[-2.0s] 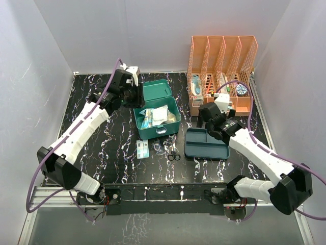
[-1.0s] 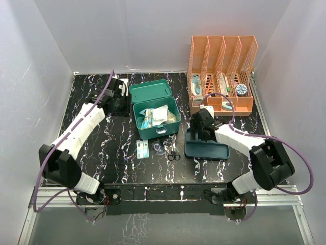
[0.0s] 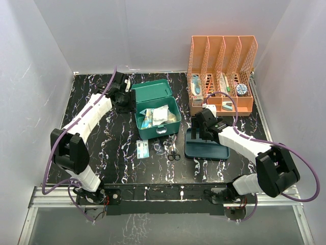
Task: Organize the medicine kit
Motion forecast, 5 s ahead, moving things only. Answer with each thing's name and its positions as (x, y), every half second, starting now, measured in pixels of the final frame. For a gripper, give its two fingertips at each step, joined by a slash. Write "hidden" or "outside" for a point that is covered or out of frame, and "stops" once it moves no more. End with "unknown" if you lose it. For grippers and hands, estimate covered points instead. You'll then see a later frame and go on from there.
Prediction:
green medicine kit box: (156, 110) (156, 111) (148, 109) (135, 107) (120, 105) (117, 106) stops
dark teal divided tray: (207, 144) (207, 144) (207, 144) (205, 144) (202, 143) (180, 122) (166, 120) (163, 121) stops
robot's left gripper: (128, 112)/(136, 112) (133, 117)/(137, 116) (130, 115)/(131, 115) (114, 111)/(114, 111) (100, 110)/(100, 110) (98, 111)/(99, 110) (99, 111)/(99, 111) (99, 111)/(99, 111) (93, 110)/(107, 108) (82, 98)/(97, 96) (80, 97)/(96, 94)
robot's right gripper: (196, 135)/(214, 135) (196, 135)/(215, 135) (197, 134)/(216, 134) (200, 136)/(206, 136) (201, 135)/(202, 135) (180, 112)/(181, 112) (163, 109)/(164, 109) (162, 115)/(163, 115) (157, 108)/(166, 108) (166, 112)/(179, 112) (173, 136)/(184, 137)

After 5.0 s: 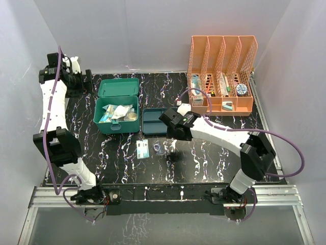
black-handled scissors: (173, 152) (173, 152) (173, 152) (173, 152) (173, 152) (173, 152) (173, 152) (173, 152) (172, 154) (169, 155) (165, 136)
robot's left gripper: (80, 96)/(96, 93) (80, 96)/(95, 93) (80, 94)/(96, 92) (81, 96)/(96, 93) (82, 98)/(97, 95) (81, 99)/(97, 97) (80, 103)/(97, 100) stops
robot's right gripper: (172, 136)/(184, 138) (162, 149)/(172, 151) (164, 148)/(175, 150) (169, 143)/(180, 145) (168, 144)/(179, 146) (168, 150)/(178, 150) (168, 154)/(176, 154) (171, 155)/(175, 155) (171, 158)/(176, 159) (167, 159)/(172, 159) (164, 138)/(169, 137)

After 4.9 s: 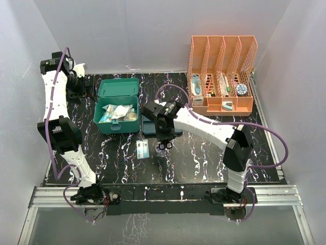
black-handled scissors: (165, 138) (166, 126) (164, 124) (166, 123) (165, 124) (164, 126) (163, 128) (162, 127) (162, 127) hidden hidden
robot's left gripper: (81, 104)/(97, 101) (82, 103)/(98, 101) (84, 106)/(99, 103) (86, 109)/(101, 107) (87, 109)/(101, 107) (87, 108)/(101, 107) (88, 111)/(102, 109) (88, 112)/(102, 110) (87, 111)/(102, 109) (84, 107)/(100, 106) (83, 108)/(100, 106)
robot's right gripper: (163, 141)/(168, 140) (166, 130)/(169, 128) (166, 128)/(167, 124) (172, 123)/(173, 119) (169, 125)/(170, 121) (167, 127)/(167, 124) (167, 131)/(167, 127) (164, 127)/(165, 120) (160, 119)/(164, 114) (156, 147)/(166, 144) (156, 151)/(166, 148)

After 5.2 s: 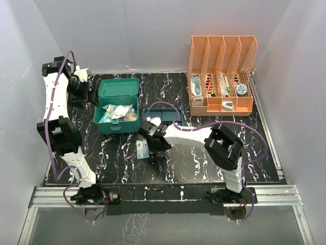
tape roll in clear bag: (160, 150) hidden hidden hidden hidden hidden hidden hidden (173, 116) stops
robot's left gripper: (83, 108)/(100, 106) (84, 109)/(100, 107) (85, 110)/(101, 107) (85, 110)/(101, 108) (86, 110)/(101, 108) (87, 113)/(102, 111) (88, 113)/(103, 111) (88, 114)/(103, 111) (87, 113)/(102, 111) (83, 109)/(99, 108) (83, 110)/(99, 108)
robot's right gripper: (155, 151)/(164, 149) (159, 149)/(162, 148) (161, 126)/(164, 125) (172, 109)/(175, 109) (170, 112)/(173, 111) (170, 113)/(171, 111) (174, 118)/(175, 116) (172, 118)/(176, 112) (161, 106)/(169, 102) (142, 150)/(153, 147) (139, 148)/(149, 146)

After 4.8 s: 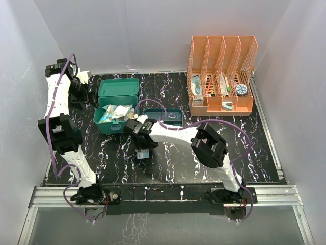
white and blue flat packet: (143, 149) (143, 151) (144, 153) (155, 128) (158, 109) (155, 112) (153, 115) (152, 116) stops
robot's left gripper: (83, 109)/(99, 108) (83, 110)/(100, 108) (83, 110)/(100, 109) (84, 110)/(100, 108) (87, 113)/(102, 111) (87, 115)/(103, 113) (87, 115)/(102, 113) (88, 115)/(103, 113) (88, 114)/(104, 113) (92, 109)/(108, 111) (128, 90)/(136, 100)
robot's right gripper: (141, 150)/(152, 147) (138, 152)/(148, 149) (143, 153)/(145, 153) (152, 131)/(153, 131) (159, 110)/(159, 109) (155, 114)/(156, 113) (153, 116)/(153, 115) (154, 120)/(154, 119) (154, 121)/(155, 114) (156, 113)/(159, 102) (172, 92)/(186, 83)

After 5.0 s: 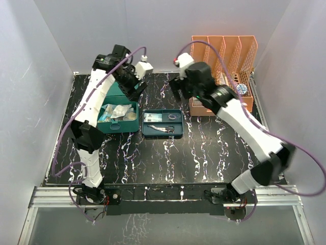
dark teal divided tray: (162, 123) (162, 123) (162, 123) (163, 122) (163, 121) (164, 118) (165, 109) (156, 97) (135, 102) (114, 108) (114, 105)
black-handled scissors: (162, 129) (162, 129) (162, 129) (163, 128) (163, 126) (164, 122) (165, 114) (156, 105) (135, 111) (114, 118) (113, 114)
tape roll in clear bag: (173, 117) (173, 117) (173, 117) (173, 116) (174, 114) (175, 111) (176, 103) hidden hidden (122, 104) (122, 100)
white and blue flat packet: (153, 117) (153, 117) (153, 117) (153, 117) (153, 116) (154, 113) (154, 103) (144, 92) (124, 97) (104, 104) (104, 101)
robot's left gripper: (130, 91)/(138, 100) (156, 108)/(157, 116) (159, 119)/(160, 126) (159, 122)/(160, 128) (161, 124)/(161, 125) (162, 118)/(162, 119) (163, 110)/(163, 110) (153, 98)/(153, 98) (115, 95)/(115, 96) (110, 110)/(110, 111) (111, 106)/(111, 106)
robot's right gripper: (173, 92)/(189, 83) (194, 100)/(213, 95) (201, 106)/(220, 102) (205, 110)/(224, 106) (208, 115)/(227, 110) (208, 118)/(226, 114) (210, 120)/(228, 117) (206, 125)/(224, 122) (204, 125)/(221, 122) (203, 125)/(218, 123) (202, 125)/(217, 123)

